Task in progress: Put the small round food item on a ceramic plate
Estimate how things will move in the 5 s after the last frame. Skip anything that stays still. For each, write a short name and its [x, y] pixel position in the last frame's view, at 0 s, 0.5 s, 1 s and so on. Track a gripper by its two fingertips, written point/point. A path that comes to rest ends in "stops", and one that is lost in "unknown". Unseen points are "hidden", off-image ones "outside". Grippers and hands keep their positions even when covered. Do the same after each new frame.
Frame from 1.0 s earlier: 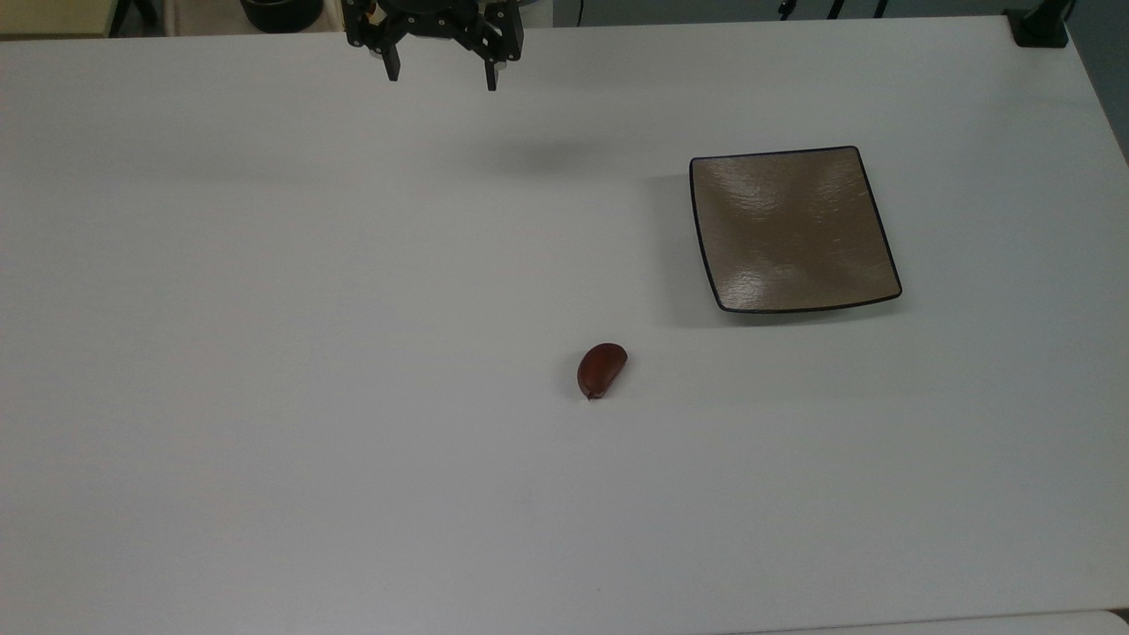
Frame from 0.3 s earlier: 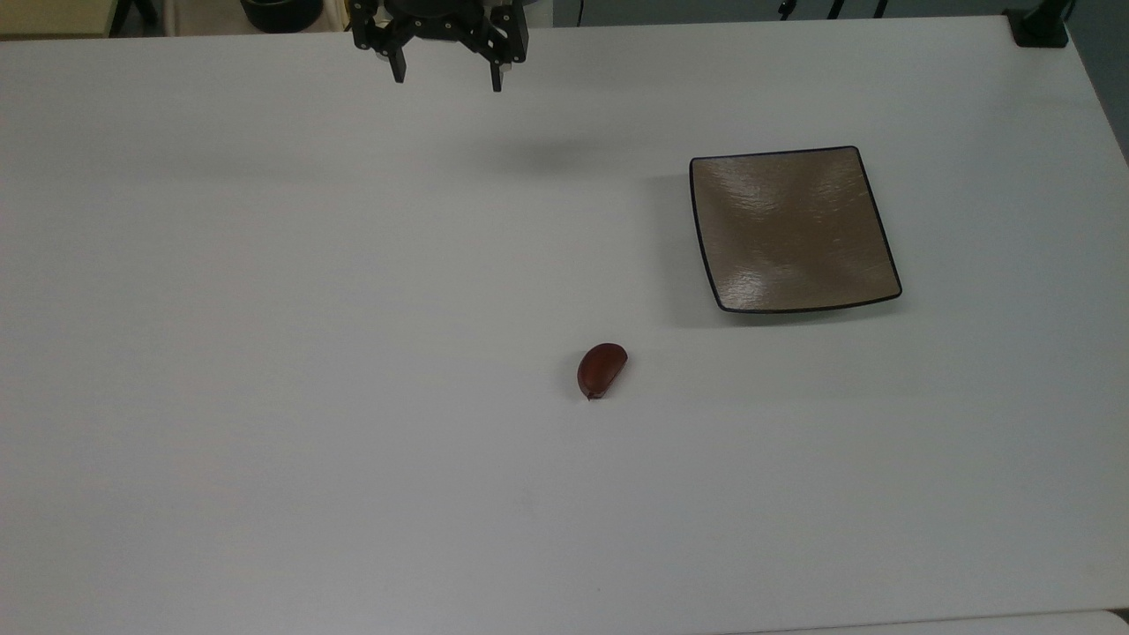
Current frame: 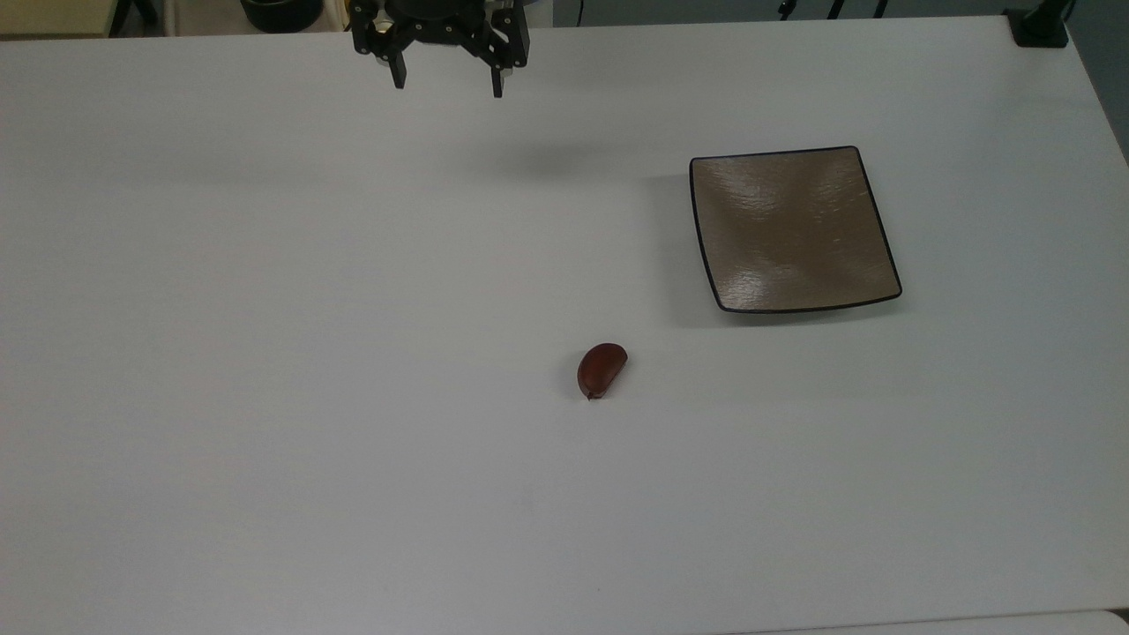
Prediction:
small reddish-brown food item: [602, 370] [602, 370] [602, 370] [602, 370] [602, 372] [604, 377] [635, 365] [706, 286] [761, 221] [775, 228] [773, 228]
gripper: [404, 84]/[494, 93] [447, 159]/[530, 182] [518, 252]/[588, 290] [553, 336]/[616, 377] [579, 360]/[634, 395] [598, 380]/[616, 389] [634, 371]/[644, 376] [701, 287]/[713, 290] [747, 220]/[759, 222] [712, 209]/[785, 218] [693, 173]/[773, 183]

